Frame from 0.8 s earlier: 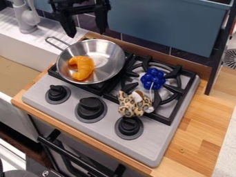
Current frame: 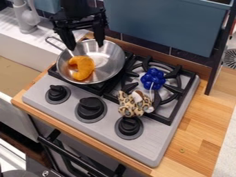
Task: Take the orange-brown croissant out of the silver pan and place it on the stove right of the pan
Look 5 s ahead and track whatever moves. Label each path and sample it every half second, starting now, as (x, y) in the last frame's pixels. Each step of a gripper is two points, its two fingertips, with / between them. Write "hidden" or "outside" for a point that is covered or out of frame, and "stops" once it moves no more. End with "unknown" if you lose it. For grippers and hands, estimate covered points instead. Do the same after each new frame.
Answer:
orange-brown croissant: (83, 68) (83, 68) (82, 67) (81, 67) (81, 61) (85, 45) (108, 33) (136, 44) (144, 55) (141, 63) (140, 64)
black robot gripper: (72, 50)/(101, 47) (73, 61)/(102, 58) (74, 68)/(101, 65) (73, 69)/(98, 67) (74, 64)/(97, 63) (77, 49)/(101, 46) (102, 38)/(125, 33) (131, 50)/(152, 42) (140, 61)/(159, 53) (136, 68)/(156, 61) (135, 69)/(157, 62)

